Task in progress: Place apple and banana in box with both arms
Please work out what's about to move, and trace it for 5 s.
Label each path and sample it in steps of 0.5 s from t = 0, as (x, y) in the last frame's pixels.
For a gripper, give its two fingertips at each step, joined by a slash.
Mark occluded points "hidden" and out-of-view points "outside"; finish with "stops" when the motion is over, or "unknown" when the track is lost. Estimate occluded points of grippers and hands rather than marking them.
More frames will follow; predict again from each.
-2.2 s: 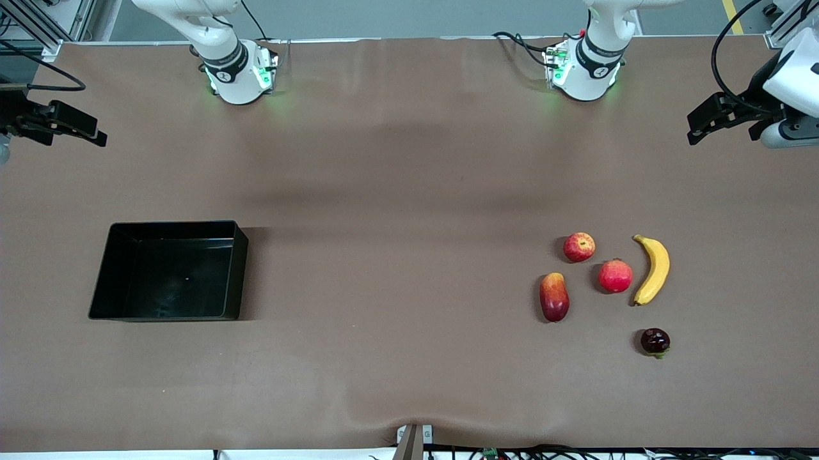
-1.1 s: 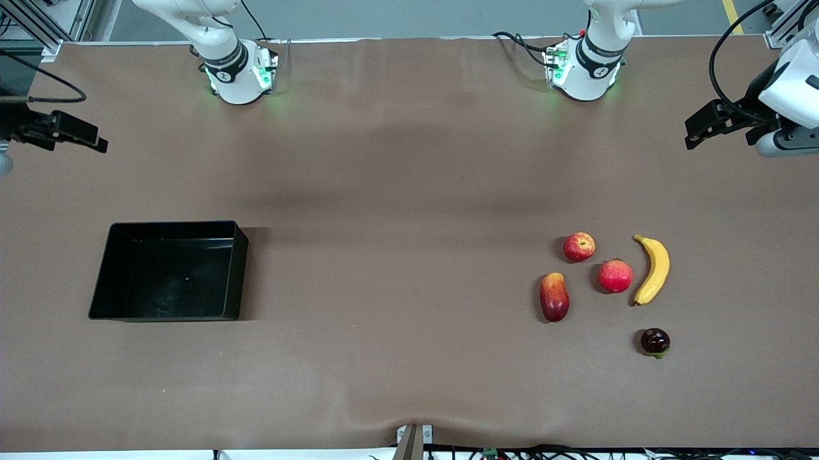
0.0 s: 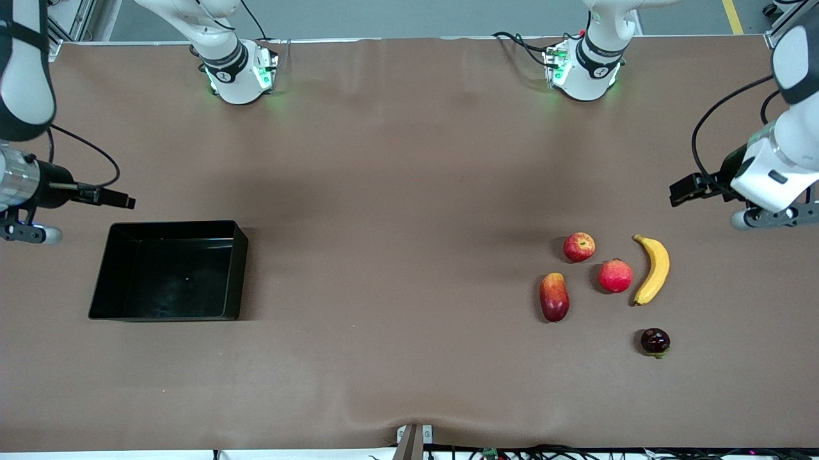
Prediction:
black box: (169, 271) (169, 271) (169, 271) (169, 271) (169, 271) (169, 271) (171, 267) (179, 256) (221, 252) (303, 248) (393, 244)
red-yellow apple: (578, 247) (578, 247) (578, 247) (578, 247) (578, 247) (578, 247) (578, 247) (578, 247) (580, 245) (576, 240) (586, 225)
robot's left gripper: (673, 203)/(721, 198) (672, 236)/(713, 230) (689, 247)/(728, 247) (665, 255)/(702, 258) (624, 258)/(657, 253) (598, 259)/(629, 250) (578, 258)/(608, 247) (572, 259)/(601, 249) (570, 258)/(595, 249) (569, 253)/(589, 247) (579, 240)/(601, 233)
robot's right gripper: (94, 197)/(132, 203) (88, 226)/(126, 226) (74, 252)/(112, 246) (80, 266)/(115, 259) (91, 277)/(125, 271) (101, 274)/(129, 270) (119, 271)/(121, 271) (120, 269)/(122, 269) (159, 260)/(160, 260) (240, 251)/(241, 251) (327, 243)/(328, 243)

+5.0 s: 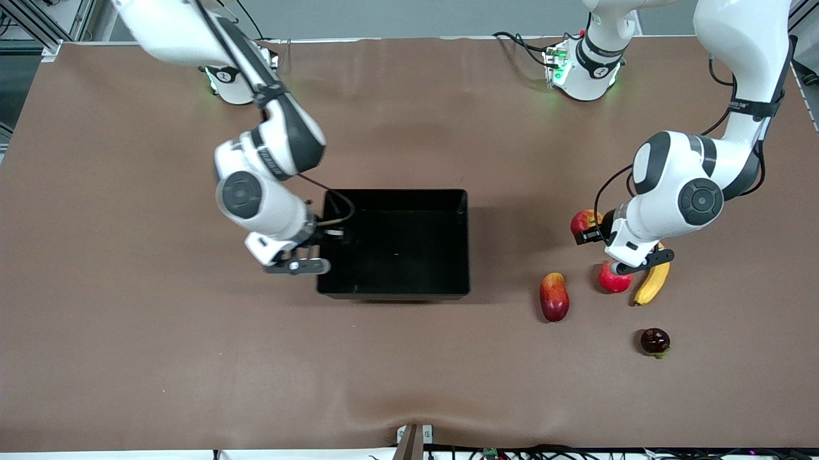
black box: (393, 244) (421, 243) (448, 243) stops
red-yellow apple: (586, 225) (560, 219) (534, 214) (505, 219) (484, 230) (476, 235) stops
robot's left gripper: (579, 240)/(601, 233) (554, 236)/(576, 227) (531, 231)/(552, 220) (501, 234)/(521, 221) (473, 247)/(492, 234) (472, 250)/(490, 238) (469, 259)/(497, 241) (499, 269)/(530, 247) (567, 267)/(602, 247) (624, 274)/(661, 262) (656, 265)/(692, 266)
robot's right gripper: (327, 243)/(328, 243) (371, 241)/(372, 241) (383, 237)/(397, 237) (368, 243)/(402, 243) (340, 255)/(376, 256) (259, 250)/(297, 245) (208, 236)/(247, 233) (131, 206)/(172, 200) (120, 167)/(164, 157) (80, 149)/(131, 139) (85, 138)/(136, 136)

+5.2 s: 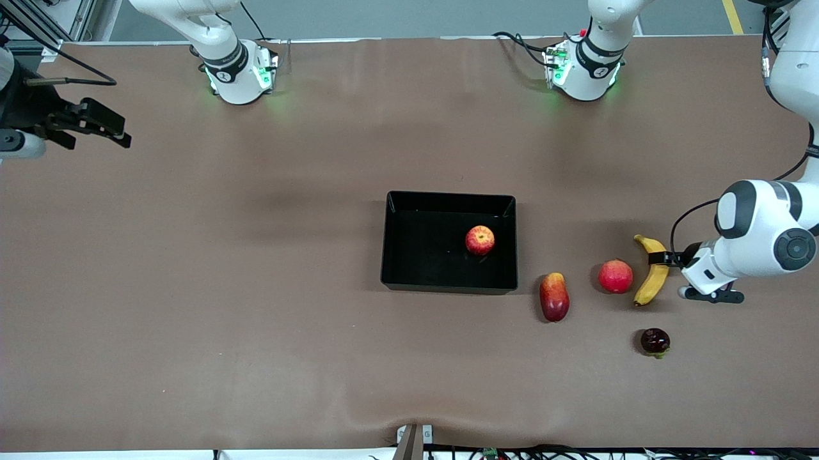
yellow banana: (655, 270) (653, 270) (653, 268) (624, 261) (594, 254) (564, 247) (505, 245) (449, 241) (435, 240) (427, 248) (427, 248)
robot's left gripper: (651, 261)/(685, 264) (647, 263)/(667, 266) (651, 262)/(665, 264) (667, 240)/(682, 245) (632, 239)/(649, 243) (564, 239)/(582, 241) (505, 244)/(522, 243) (448, 231)/(464, 230) (434, 231)/(449, 231) (425, 240)/(439, 239) (413, 246)/(445, 245)
robot's right gripper: (77, 145)/(127, 143) (72, 155)/(124, 153) (57, 150)/(109, 146) (61, 146)/(113, 142) (69, 137)/(119, 133) (74, 136)/(124, 132) (75, 137)/(125, 132) (77, 137)/(127, 132) (77, 137)/(127, 132) (80, 140)/(130, 135) (85, 144)/(135, 139)

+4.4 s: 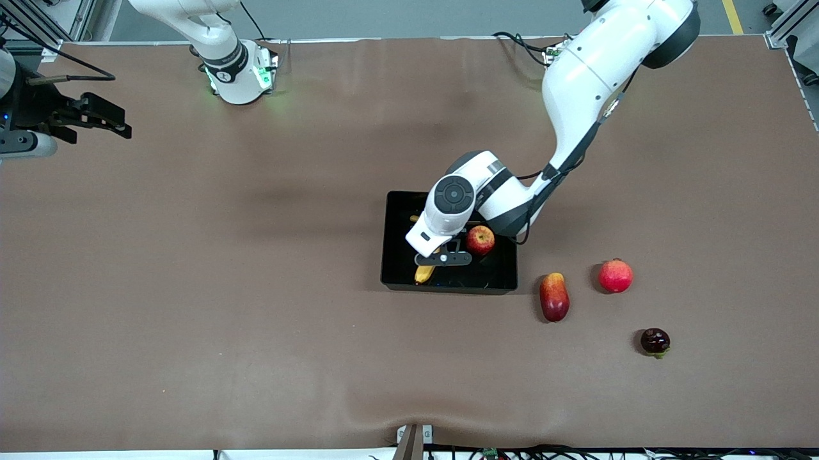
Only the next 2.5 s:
robot's left gripper: (427, 240)/(441, 239) (415, 244)/(442, 243) (493, 254)/(536, 250) (612, 236)/(664, 228) (664, 203)/(722, 197) (687, 166)/(742, 159)

